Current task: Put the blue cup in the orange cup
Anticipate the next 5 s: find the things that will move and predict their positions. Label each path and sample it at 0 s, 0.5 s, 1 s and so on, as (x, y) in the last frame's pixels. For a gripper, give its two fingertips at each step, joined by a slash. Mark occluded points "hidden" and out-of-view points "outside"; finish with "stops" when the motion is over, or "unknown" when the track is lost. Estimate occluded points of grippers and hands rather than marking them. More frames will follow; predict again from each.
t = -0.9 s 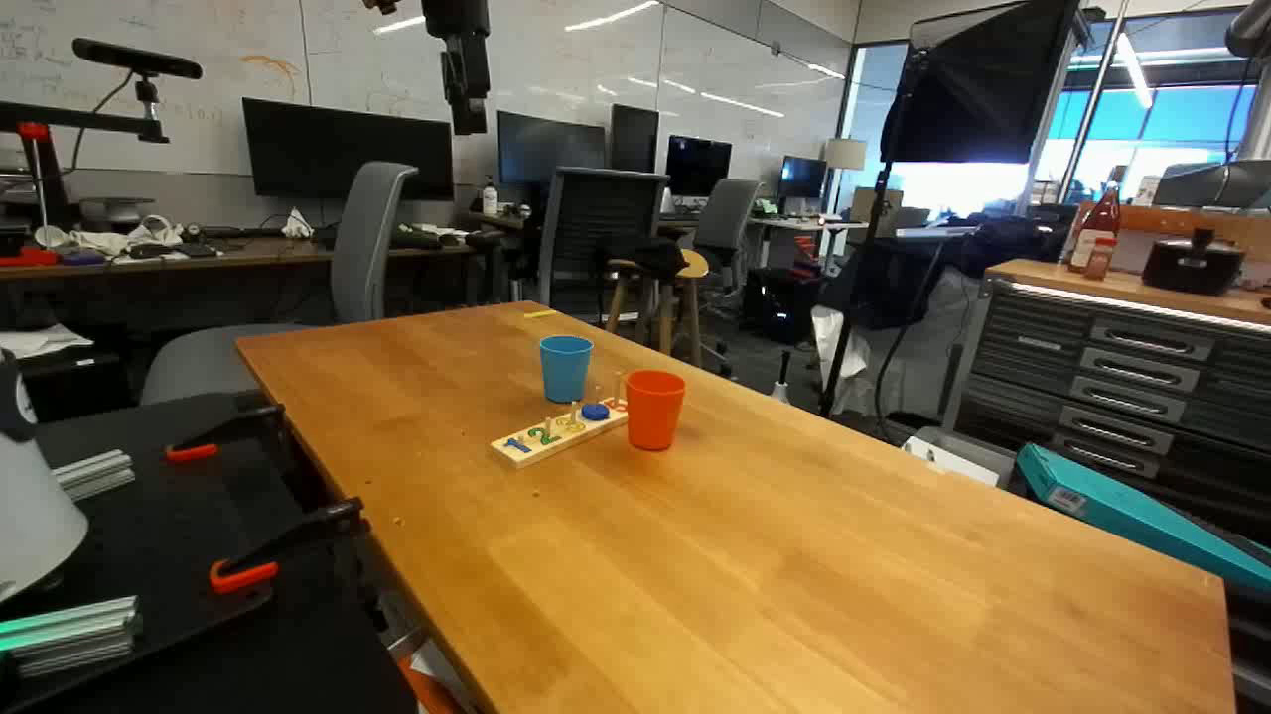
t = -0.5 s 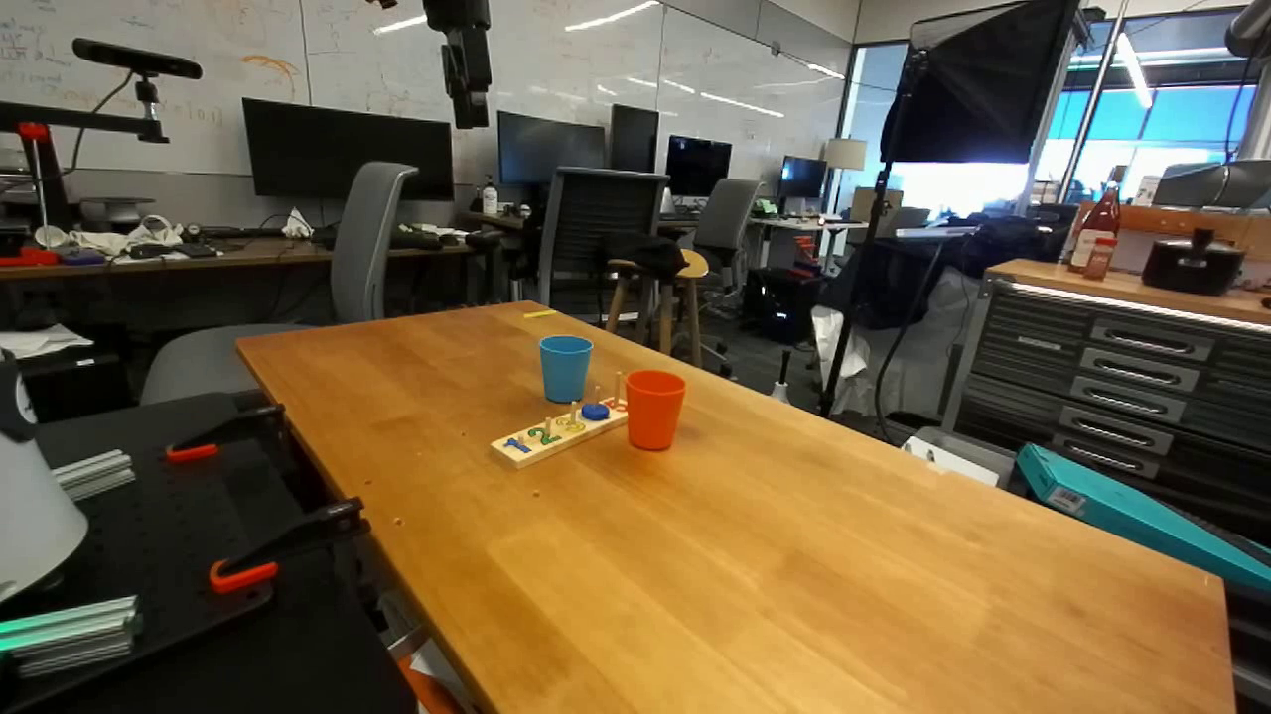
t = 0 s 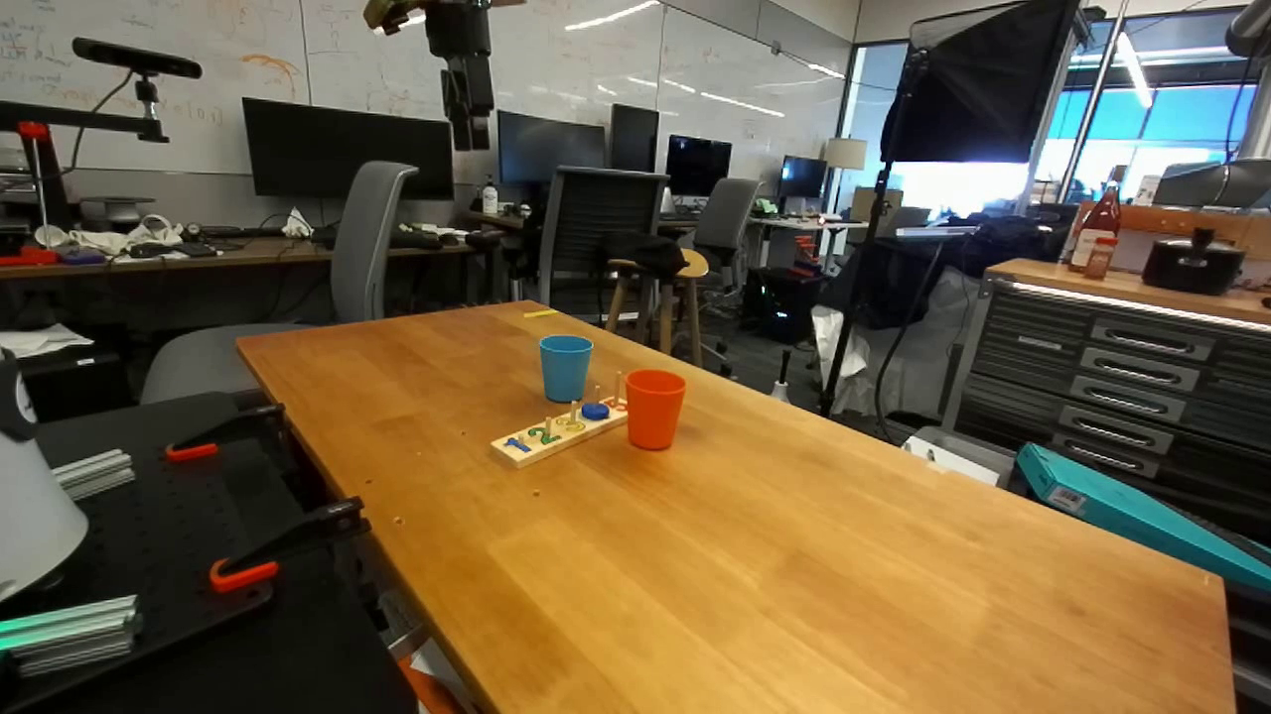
blue cup: (566, 369) (566, 369) (566, 369) (566, 369) (566, 369) (566, 366) (566, 363) (566, 359) (612, 320) (653, 296) (671, 302)
gripper: (483, 149)/(466, 151) (513, 219)/(491, 219) (562, 268)/(539, 269) (570, 315)/(547, 314) (571, 335)/(548, 334) (569, 349)/(550, 348) (555, 357)/(549, 356) (558, 350)/(557, 350) (604, 309)/(603, 309) (650, 289)/(648, 289) (673, 299)/(672, 299)

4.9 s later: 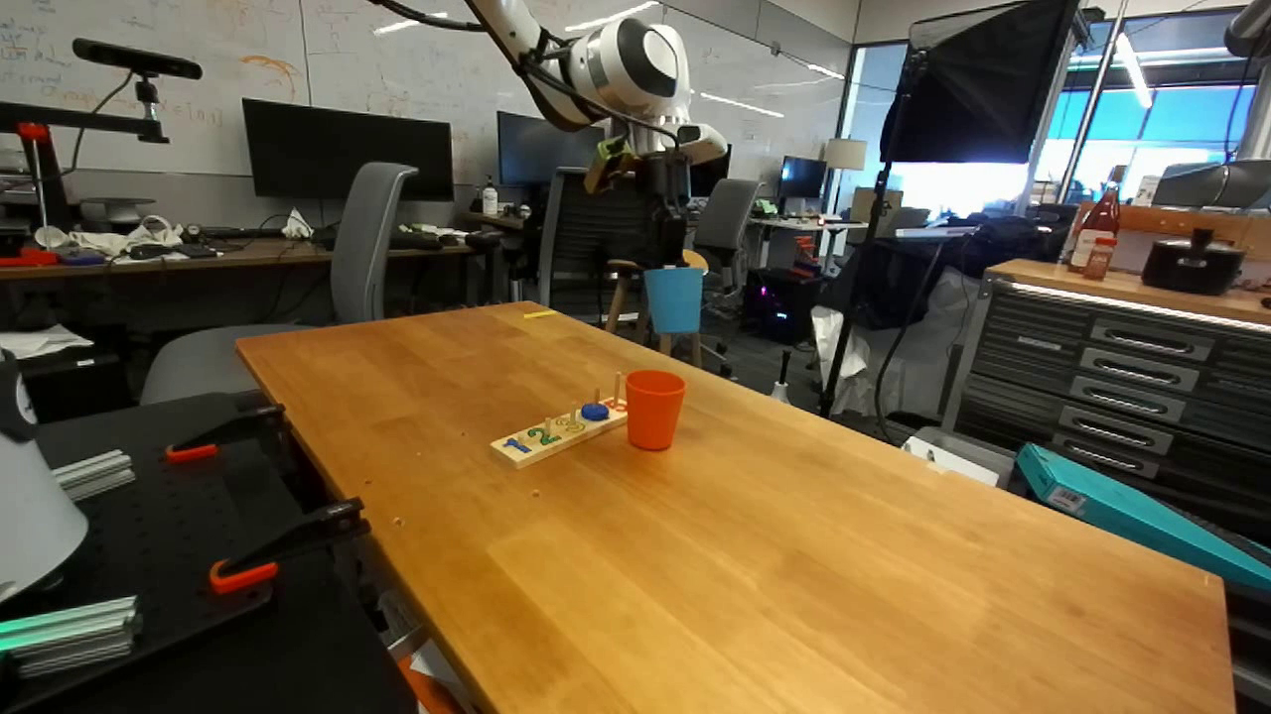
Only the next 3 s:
blue cup: (673, 299) (666, 311) (658, 314) (653, 357) (651, 389) stops
gripper: (670, 295)/(669, 296) (662, 308)/(661, 309) (651, 307)/(650, 308) (651, 314)/(648, 315) (654, 307)/(642, 315) (620, 266)/(599, 267) (620, 228)/(592, 220)

